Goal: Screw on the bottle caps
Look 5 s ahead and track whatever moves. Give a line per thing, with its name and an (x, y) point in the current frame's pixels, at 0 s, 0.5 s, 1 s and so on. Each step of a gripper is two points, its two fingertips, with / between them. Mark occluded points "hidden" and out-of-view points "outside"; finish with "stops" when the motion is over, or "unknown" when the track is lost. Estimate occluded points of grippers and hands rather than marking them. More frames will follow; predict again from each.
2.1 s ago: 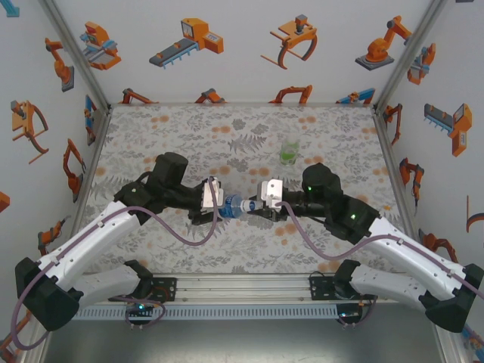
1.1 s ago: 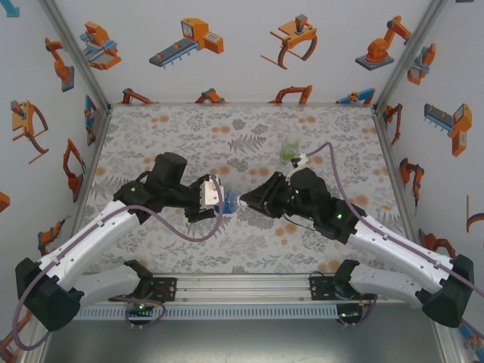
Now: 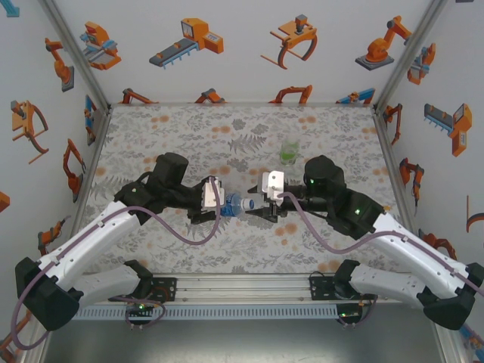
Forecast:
robot's right gripper: (242, 208)/(244, 190) (244, 211)/(244, 197) (242, 200)/(245, 190) (250, 182)/(255, 186) (249, 175)/(258, 180) (246, 195)/(252, 179) (245, 216)/(244, 196) (242, 216)/(242, 201) (240, 204)/(242, 194) (249, 188)/(254, 191) (252, 184)/(258, 189)

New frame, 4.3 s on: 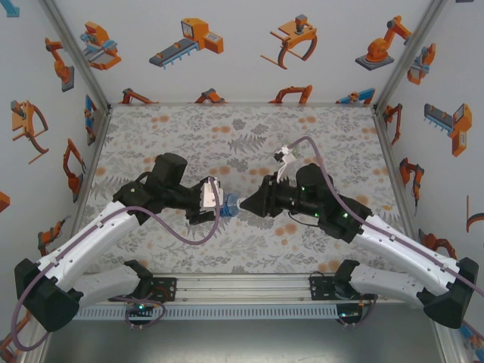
blue-labelled bottle: (224, 205) (225, 205) (226, 205) (228, 206) stops
white and blue bottle cap: (243, 203) (245, 204) (247, 204) (249, 205) stops
robot's right gripper: (244, 189)/(250, 187) (249, 188)/(254, 193) (266, 179)/(274, 183) (260, 179)/(269, 176) (247, 203)/(250, 185) (245, 211)/(248, 192) (231, 215)/(234, 191) (228, 212)/(231, 193) (228, 208)/(231, 189) (231, 212)/(233, 191) (247, 215)/(249, 197)

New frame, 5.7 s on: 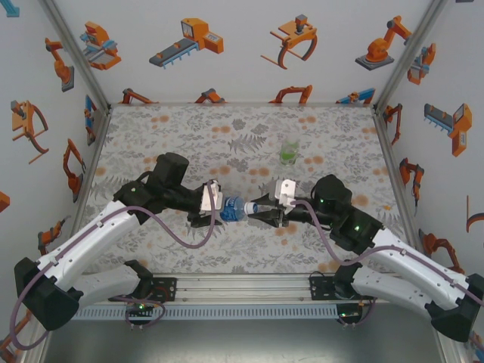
blue-labelled bottle: (230, 209) (227, 205) (226, 202) (228, 205) (230, 207) (228, 208) (226, 206) (224, 201) (239, 190) (264, 168) (269, 149)
white and blue bottle cap: (252, 208) (248, 204) (247, 200) (250, 203) (251, 206) (250, 207) (246, 204) (244, 198) hidden hidden hidden
robot's left gripper: (230, 202)/(228, 221) (227, 199)/(226, 217) (228, 196)/(227, 215) (230, 199)/(228, 217) (231, 202)/(228, 220) (231, 203)/(228, 221) (229, 201)/(227, 219) (227, 196)/(226, 215) (227, 185)/(228, 214) (212, 155)/(223, 175) (204, 159)/(217, 173)
robot's right gripper: (247, 210)/(249, 199) (247, 189)/(252, 188) (251, 184)/(257, 188) (249, 199)/(256, 182) (245, 212)/(246, 194) (245, 211)/(245, 199) (243, 192)/(248, 187) (248, 182)/(253, 185) (255, 171)/(263, 173) (267, 144)/(276, 144) (268, 125)/(276, 124)

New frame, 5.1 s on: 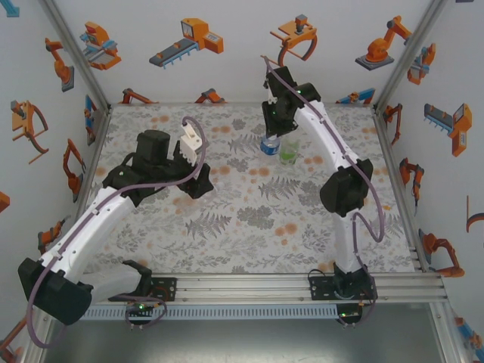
clear bottle: (200, 201) (200, 201) (200, 201) (200, 201) (200, 201) (199, 201) (198, 202) (192, 196) (175, 176) (170, 164) (171, 169)
robot's left gripper: (203, 161)/(217, 175) (198, 160)/(214, 172) (191, 163)/(208, 175) (188, 175)/(206, 185) (194, 188)/(211, 194) (200, 199)/(216, 203) (200, 201)/(214, 204) (197, 191)/(210, 194) (175, 169)/(189, 172) (163, 160)/(177, 163) (165, 165)/(178, 169)
robot's right gripper: (267, 124)/(275, 123) (267, 128)/(275, 127) (263, 127)/(274, 125) (264, 123)/(276, 122) (268, 130)/(279, 130) (270, 142)/(282, 141) (270, 145)/(282, 145) (267, 144)/(278, 144) (239, 161)/(250, 159) (212, 173)/(224, 168) (209, 172)/(221, 168)

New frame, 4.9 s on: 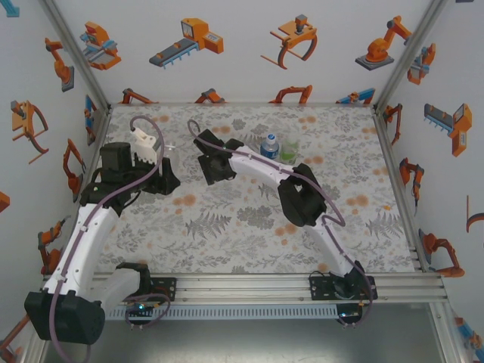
white and blue bottle cap: (219, 182) hidden hidden hidden (256, 219) stops
robot's right gripper: (209, 172)/(221, 167) (210, 173)/(220, 170) (218, 179)/(226, 177) (243, 197)/(251, 195) (247, 205)/(259, 204) (245, 203)/(258, 201) (245, 205)/(257, 203) (247, 207)/(258, 205) stops

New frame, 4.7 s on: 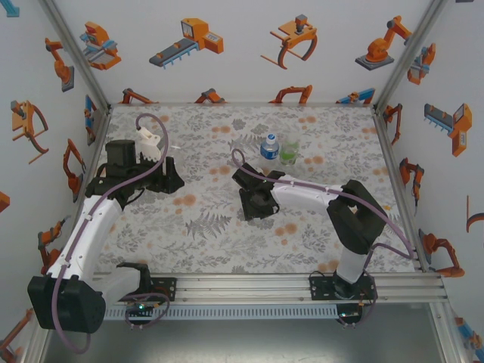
robot's right gripper: (247, 208)/(258, 206) (248, 208)/(260, 206) (249, 206)/(261, 204) (249, 207)/(261, 205) (251, 210)/(262, 209) (252, 210)/(258, 209) (245, 209)/(249, 210) (255, 204)/(262, 208) (265, 205)/(273, 209) (258, 197)/(270, 198) (253, 204)/(266, 203)

